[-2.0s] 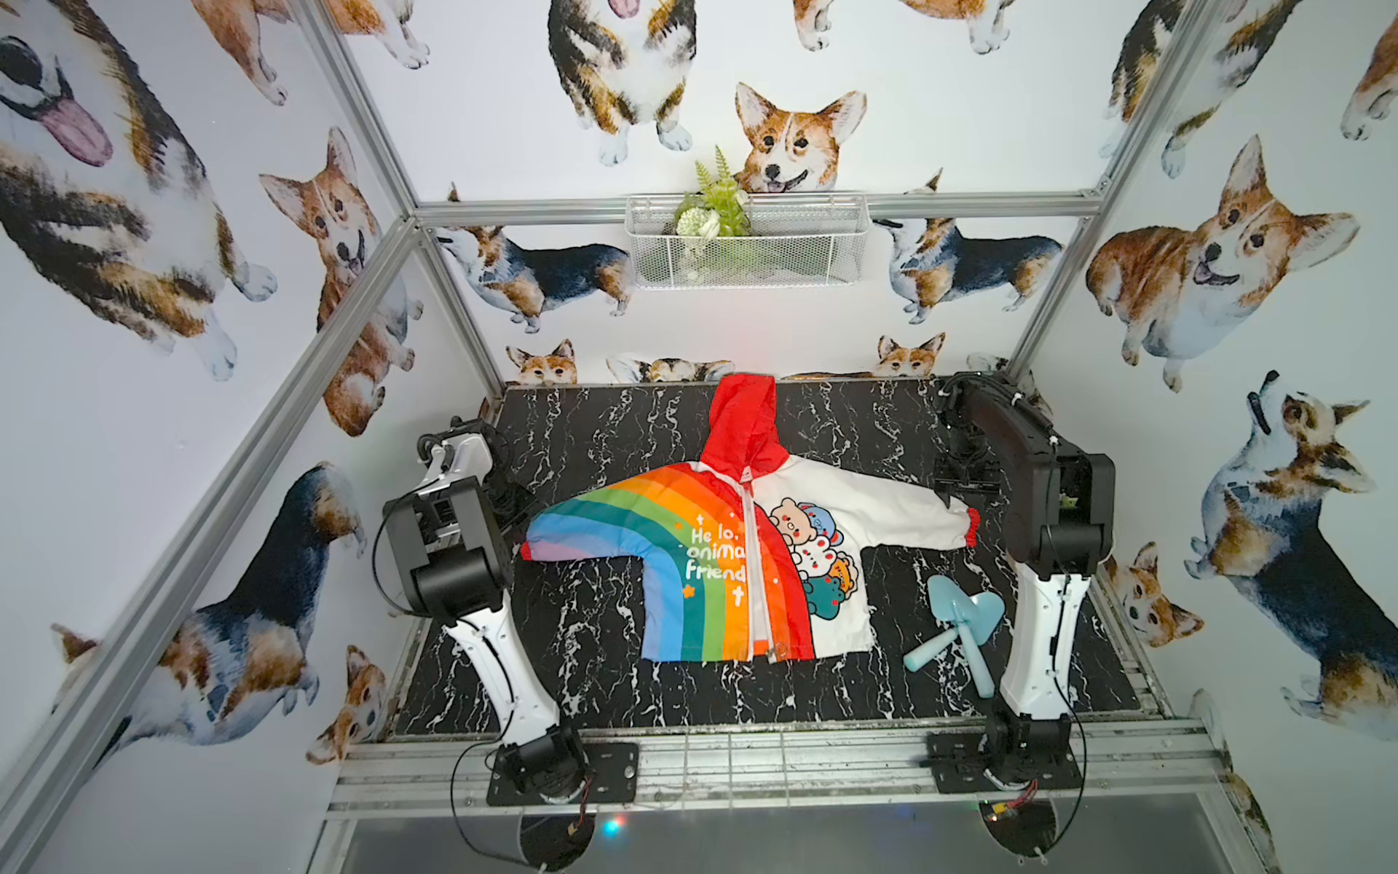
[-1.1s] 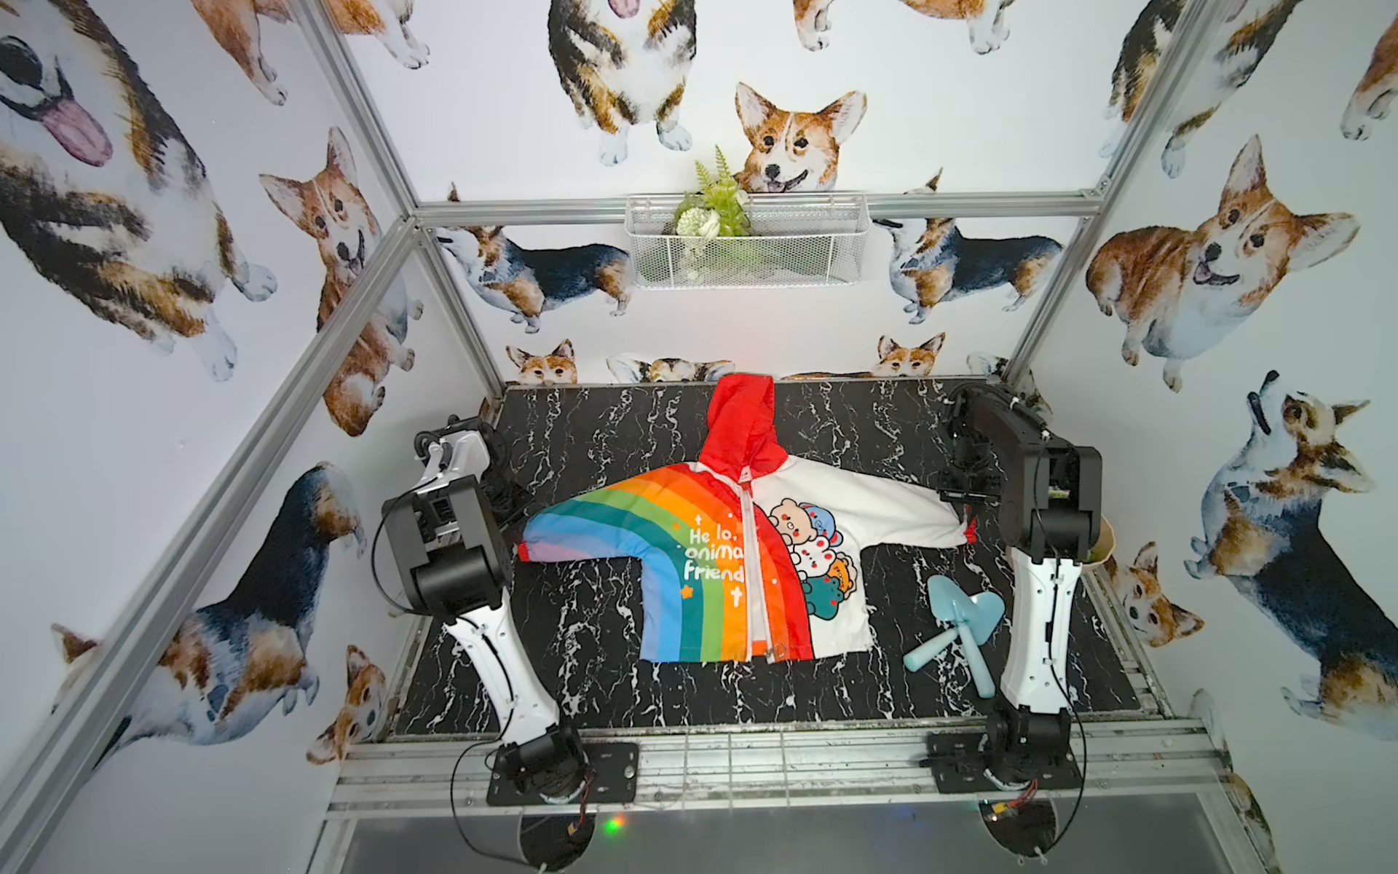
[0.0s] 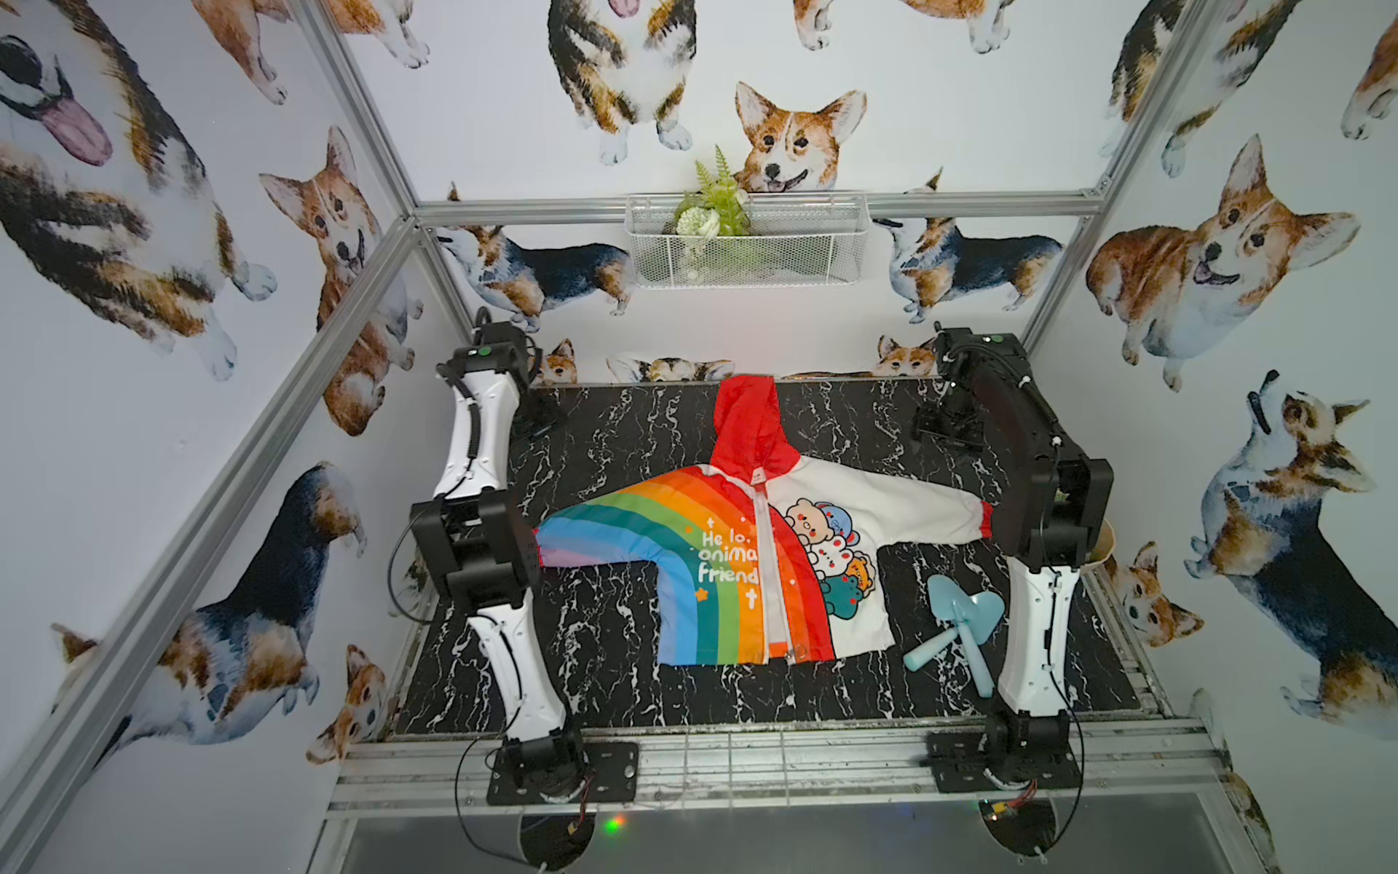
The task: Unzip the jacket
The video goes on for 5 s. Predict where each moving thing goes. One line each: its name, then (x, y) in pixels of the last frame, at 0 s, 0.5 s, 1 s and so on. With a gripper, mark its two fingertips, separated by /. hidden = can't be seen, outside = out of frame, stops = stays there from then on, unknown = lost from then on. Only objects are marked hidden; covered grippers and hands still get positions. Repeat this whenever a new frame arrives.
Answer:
robot's left gripper: (506, 458)/(553, 432) (650, 420)/(689, 403) (706, 416)/(732, 404) (727, 418)/(727, 418) (729, 421)/(729, 421) (711, 427)/(737, 416) (723, 430)/(725, 430) (711, 417)/(711, 417) (693, 430)/(704, 423) (677, 405)/(709, 384) (693, 515)/(708, 510)
robot's right gripper: (913, 451)/(950, 461) (839, 444)/(869, 461) (818, 449)/(845, 466) (818, 452)/(844, 470) (786, 451)/(790, 455) (775, 444)/(778, 448) (789, 461)/(789, 461) (797, 466)/(797, 467) (796, 465)/(797, 466) (799, 408)/(810, 419) (859, 490)/(867, 495)

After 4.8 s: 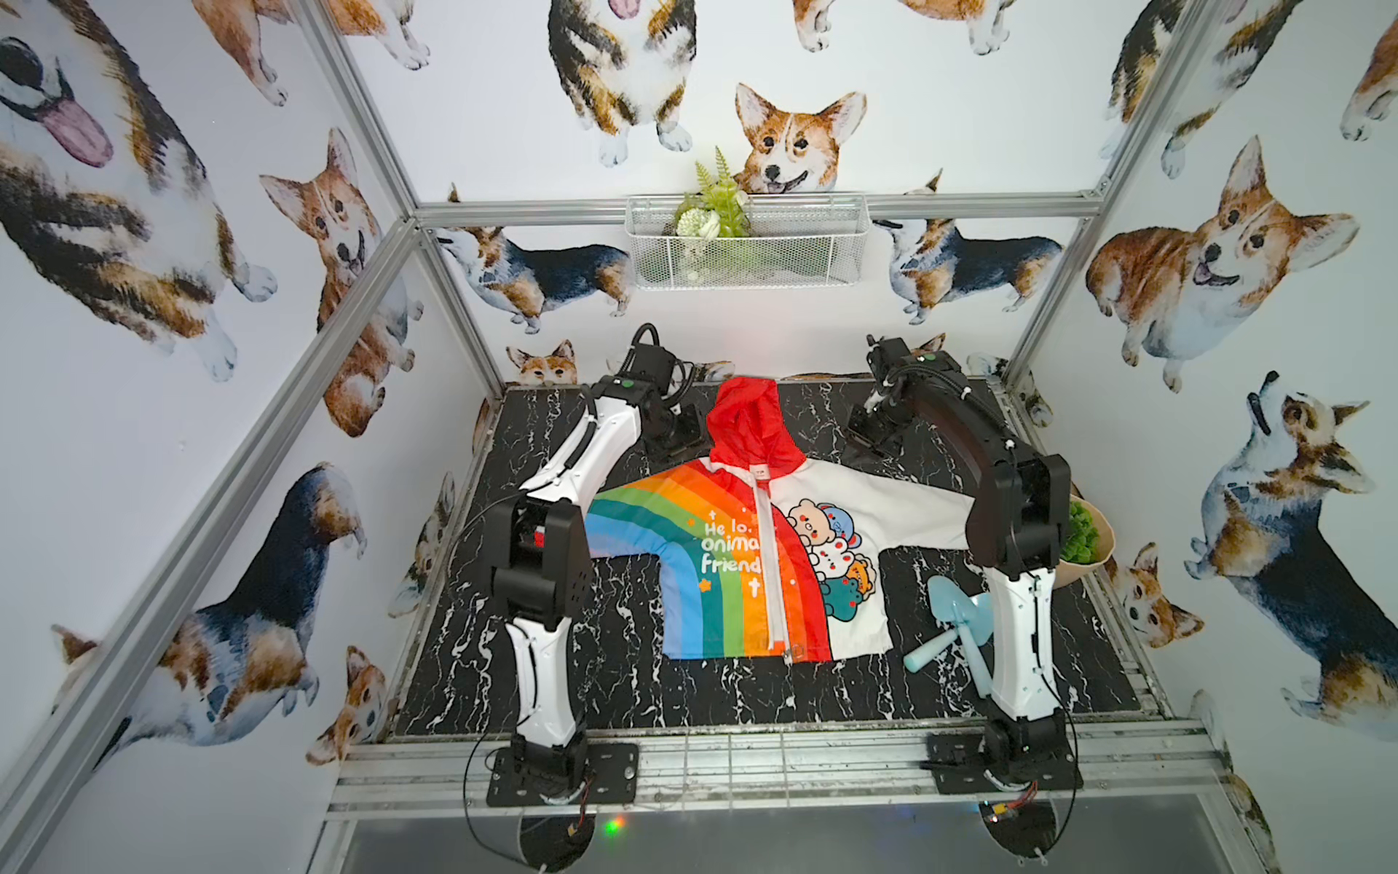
robot's left gripper: (690, 456)/(713, 446) (686, 589)/(695, 586) (683, 650)/(689, 648) (678, 684)/(682, 682) (665, 694)/(669, 693) (664, 659)/(681, 655) (655, 515)/(709, 501) (536, 477)/(588, 452) (545, 519)/(598, 506) (562, 513)/(613, 507) (573, 515)/(624, 514)
robot's right gripper: (842, 457)/(851, 462) (851, 504)/(860, 508) (849, 513)/(857, 517) (855, 514)/(863, 518) (860, 517)/(869, 521) (869, 515)/(878, 519) (845, 426)/(881, 441) (890, 435)/(943, 448) (908, 470)/(961, 473) (918, 496)/(969, 499) (933, 506)/(982, 511)

